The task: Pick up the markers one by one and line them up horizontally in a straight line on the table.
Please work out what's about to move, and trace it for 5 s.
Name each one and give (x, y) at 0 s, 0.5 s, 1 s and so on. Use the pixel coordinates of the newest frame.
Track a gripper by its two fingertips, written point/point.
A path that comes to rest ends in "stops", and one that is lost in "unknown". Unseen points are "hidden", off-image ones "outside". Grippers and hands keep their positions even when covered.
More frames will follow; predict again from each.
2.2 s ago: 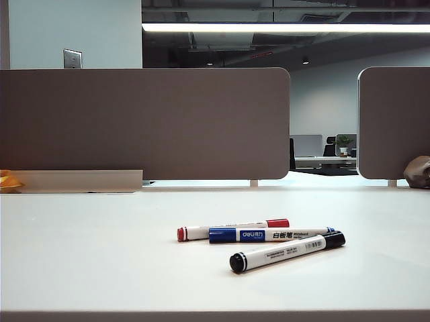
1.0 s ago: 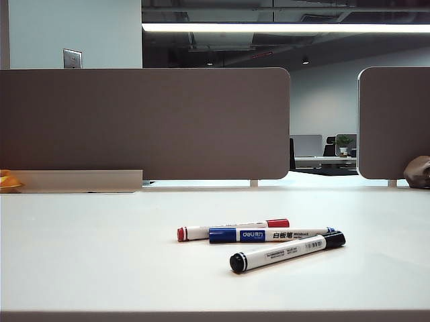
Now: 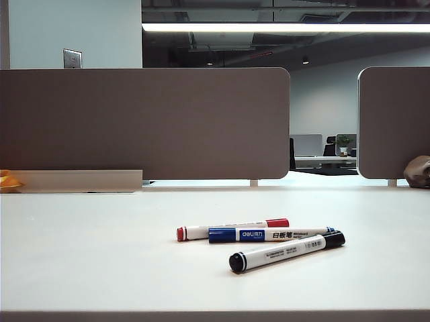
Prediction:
white marker with black cap: (288, 252) (288, 252) (288, 252) (288, 252) (288, 252) (288, 252) (288, 252) (288, 252) (301, 255) (255, 255) (173, 254)
robot's left gripper: outside (65, 79)/(66, 78) (68, 98)/(70, 96) (144, 179)/(151, 176) (223, 177)/(234, 177) (242, 216)/(254, 217) (253, 234)/(266, 234) (243, 261)/(254, 264) (249, 269)/(256, 271) (163, 273)/(165, 276) (109, 273)/(107, 277)
robot's right gripper: (417, 1)/(417, 1) (337, 114)/(338, 114) (328, 168)/(332, 170) (316, 171)/(327, 177) (378, 181)/(388, 179) (389, 96)/(399, 99) outside/(407, 7) outside outside outside outside

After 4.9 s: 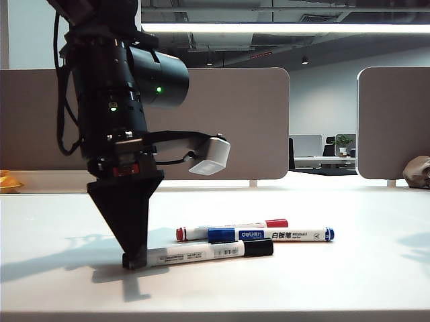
white marker with black cap: (198, 254) (115, 254) (81, 256) (83, 256) (118, 248) (129, 246) (130, 246) (131, 245) (136, 239) stops
robot's left gripper: (123, 273)/(122, 277) (60, 272)/(56, 276) (14, 266)/(7, 271) (25, 267)/(16, 273) (76, 258)/(69, 265) (78, 256)/(68, 265) (79, 247)/(67, 259) (85, 243)/(73, 255) (91, 238)/(80, 251) (91, 232)/(78, 248) (106, 177)/(98, 193)

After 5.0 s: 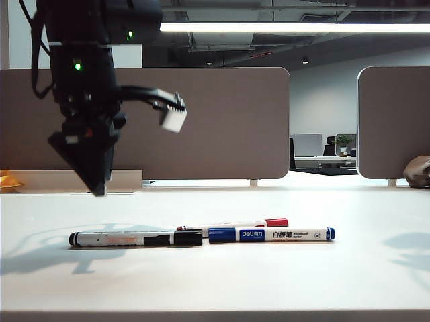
white marker with red cap: (233, 229) (233, 229) (233, 229) (233, 229) (233, 229) (233, 229) (233, 229) (234, 229) (234, 229) (234, 226) (268, 223)
robot's left gripper: (106, 176)/(99, 191) (93, 87)/(96, 89) (72, 82)/(75, 83) (39, 64)/(44, 63) (8, 34)/(12, 31) stops
robot's right gripper: outside (299, 92)/(308, 101) (294, 136)/(300, 138) (295, 133)/(296, 129) (281, 183)/(277, 180) (280, 207)/(274, 204) (281, 216)/(274, 212) (270, 224)/(263, 218) (264, 235)/(258, 229) (261, 232)/(258, 228) (300, 230)/(297, 227)

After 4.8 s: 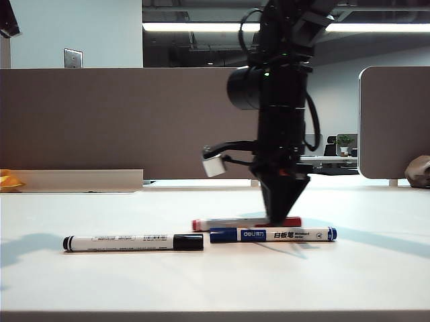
white marker with red cap: (247, 224) (292, 223) (339, 218) (369, 210) (389, 206) (388, 211) (395, 228) (401, 237) stops
robot's left gripper: (8, 34)/(12, 31) (11, 33)/(15, 30) (13, 31)/(17, 29) (18, 29)/(23, 26) (24, 26)/(28, 23) (28, 24)/(32, 21) (32, 22)/(35, 18) (44, 11)/(47, 7) (43, 12)/(46, 7) stops
robot's right gripper: (273, 231)/(270, 227) (325, 230)/(322, 227) (365, 227)/(362, 224) (395, 199)/(392, 197) outside outside/(427, 218) outside outside outside outside outside

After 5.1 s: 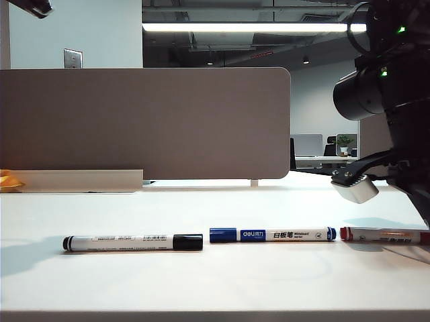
robot's left gripper: (41, 13)/(44, 8) (42, 13)/(44, 8) (42, 12)/(45, 7) (48, 7)/(49, 6) outside outside (34, 44)/(37, 41) (107, 176)/(99, 181) (123, 194)/(115, 200) (128, 226)/(121, 235) (135, 234)/(128, 245)
robot's right gripper: outside outside outside/(421, 191) (392, 96)/(392, 96) outside outside outside outside (346, 6)/(346, 6) stops

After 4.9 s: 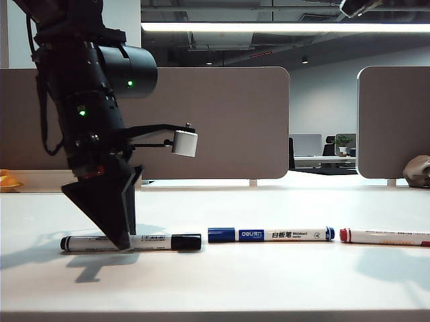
white marker with black cap: (132, 243) (135, 238) stops
robot's left gripper: (131, 237)/(123, 247) (140, 236)/(134, 248) (142, 237)/(136, 248) (142, 236)/(136, 248) (151, 213)/(148, 222) (161, 159)/(161, 160) outside outside outside outside (16, 97)/(18, 96)
robot's right gripper: (347, 7)/(347, 7) (349, 8)/(349, 8) (349, 8)/(349, 8) (349, 8)/(349, 8) (349, 8)/(349, 8) (349, 8)/(349, 8) outside outside outside outside (405, 34)/(405, 35)

